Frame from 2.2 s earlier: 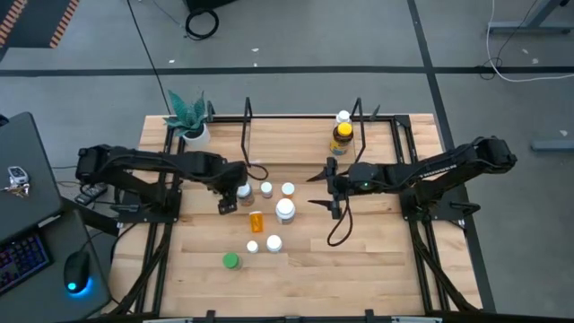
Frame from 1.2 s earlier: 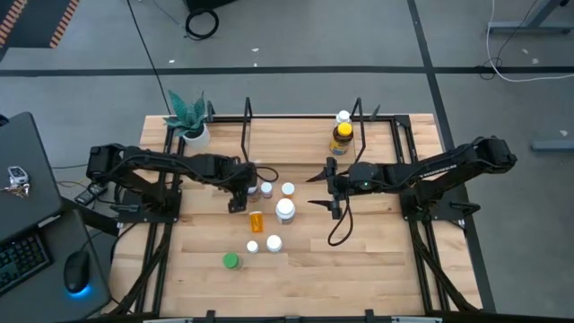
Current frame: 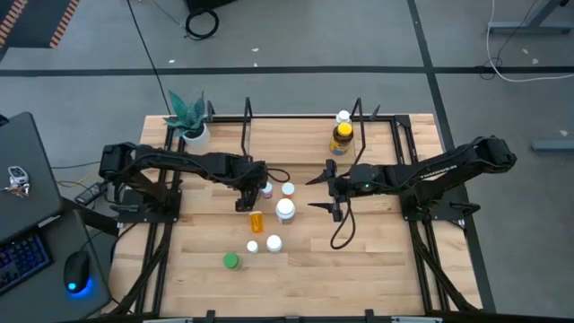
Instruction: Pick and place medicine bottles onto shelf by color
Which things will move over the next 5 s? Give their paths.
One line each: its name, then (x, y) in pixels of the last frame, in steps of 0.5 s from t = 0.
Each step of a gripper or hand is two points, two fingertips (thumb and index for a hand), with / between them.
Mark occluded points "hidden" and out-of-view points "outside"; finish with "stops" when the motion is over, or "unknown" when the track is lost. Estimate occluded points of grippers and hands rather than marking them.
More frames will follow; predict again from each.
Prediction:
clear bottle with white cap: hidden hidden hidden (279, 139) (279, 126) (272, 119) hidden hidden hidden (262, 118) (262, 118)
hand on the left: outside outside outside outside outside (242, 319)/(243, 293) (241, 318)/(243, 286) (241, 316)/(244, 280) (243, 317)/(246, 281) (246, 319)/(248, 285) outside
robot's left gripper: (254, 177)/(254, 199) (253, 178)/(253, 195) (259, 156)/(261, 173) (275, 125)/(278, 143) (278, 116)/(280, 132) (267, 118)/(270, 135) (266, 115)/(269, 133) (265, 108)/(267, 127) (266, 101)/(267, 120) (273, 106)/(273, 124) (278, 164)/(277, 181)

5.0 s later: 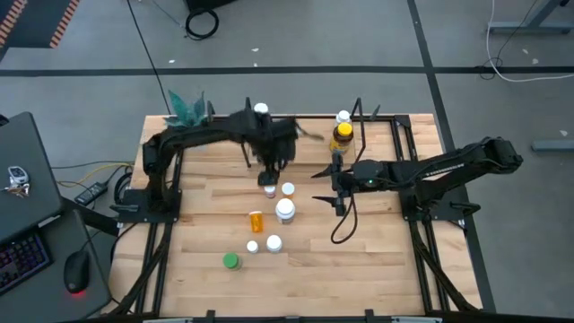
large white bottle: (285, 212) (285, 212) (285, 212) (285, 212) (285, 212) (284, 212) (284, 211) (281, 209) (280, 200) (281, 187) (280, 168)
robot's left gripper: (278, 164)/(277, 181) (276, 184)/(279, 205) (274, 193)/(281, 215) (270, 199)/(279, 218) (278, 197)/(287, 216) (284, 198)/(292, 216) (284, 197)/(291, 213) (286, 198)/(290, 211) (285, 195)/(289, 208) (284, 181)/(286, 195) (284, 156)/(285, 170)
robot's right gripper: (312, 197)/(312, 178) (315, 196)/(314, 177) (315, 202)/(314, 182) (316, 202)/(315, 181) (325, 197)/(324, 176) (325, 199)/(324, 179) (324, 198)/(323, 178) (325, 200)/(324, 180) (325, 201)/(326, 182) (327, 206)/(328, 187) (328, 208)/(329, 188)

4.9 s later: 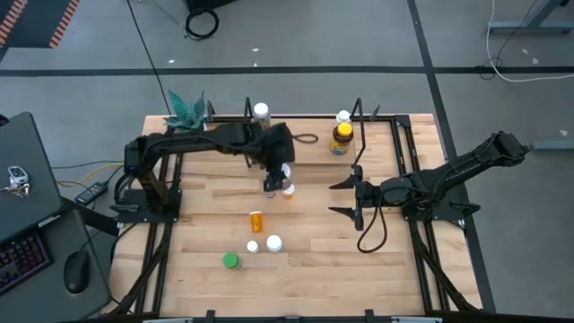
large white bottle: (282, 176) (273, 148) (267, 139) (265, 138) (262, 136) (261, 132) hidden hidden hidden hidden (260, 132)
robot's left gripper: (286, 163)/(287, 176) (275, 134)/(275, 147) (274, 130)/(274, 142) (270, 130)/(271, 144) (270, 125)/(270, 144) (269, 119)/(268, 139) (270, 112)/(268, 132) (278, 116)/(277, 135) (279, 155)/(276, 174) (266, 193)/(264, 208) (253, 205)/(251, 216)

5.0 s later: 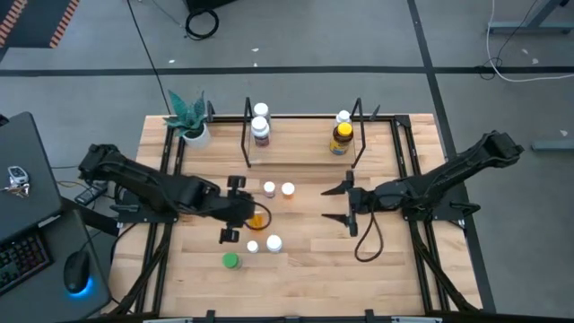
orange pill bottle with white cap: (288, 191) (288, 191) (288, 191) (288, 191) (288, 191) (288, 191) hidden (288, 191) (288, 191) (287, 181) (286, 165)
robot's left gripper: (253, 205)/(251, 216) (247, 207)/(245, 216) (251, 198)/(251, 206) (245, 199)/(245, 205) (236, 189)/(237, 194) stops
robot's right gripper: (321, 215)/(320, 194) (295, 214)/(297, 195) (277, 200)/(282, 182) (277, 194)/(282, 177) (266, 186)/(269, 168) (265, 183)/(267, 164) (276, 187)/(278, 170) (279, 194)/(282, 176) (282, 197)/(285, 180) (285, 195)/(286, 183) (286, 186)/(288, 174)

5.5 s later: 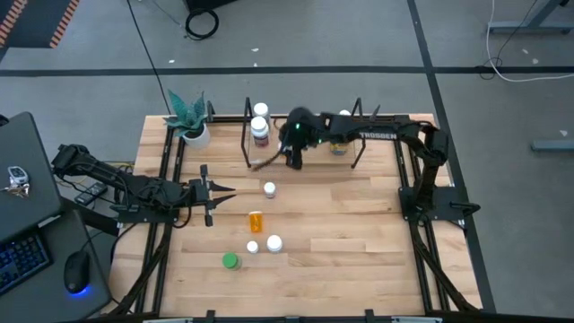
orange pill bottle with white cap: (284, 148) (285, 135) (283, 125) (278, 123) stops
robot's right gripper: (280, 154)/(282, 142) (280, 126)/(283, 116) (277, 124)/(280, 114) (274, 124)/(277, 114) (274, 126)/(277, 116) (273, 128)/(275, 117) (272, 125)/(276, 110) (273, 131)/(277, 113) (261, 179)/(261, 158) (260, 200)/(259, 179) (262, 193)/(264, 175)

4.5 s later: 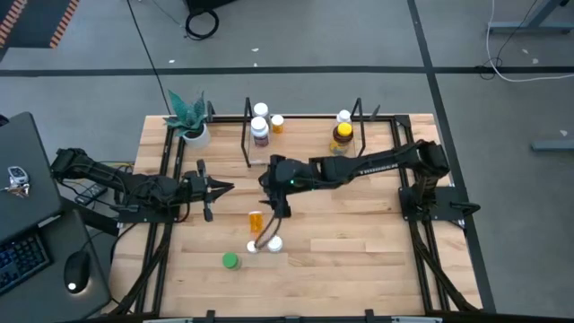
small white bottle: hidden (269, 190) (269, 190) (270, 188) (273, 171) (278, 145) (276, 135) stops
robot's right gripper: (260, 200)/(259, 179) (262, 193)/(264, 175) (264, 195)/(266, 179) (267, 194)/(268, 182) (270, 173)/(272, 162) (274, 145)/(276, 135) (272, 138)/(275, 128) (274, 138)/(277, 128) (273, 139)/(277, 130) (274, 139)/(278, 128) (268, 160)/(269, 147)

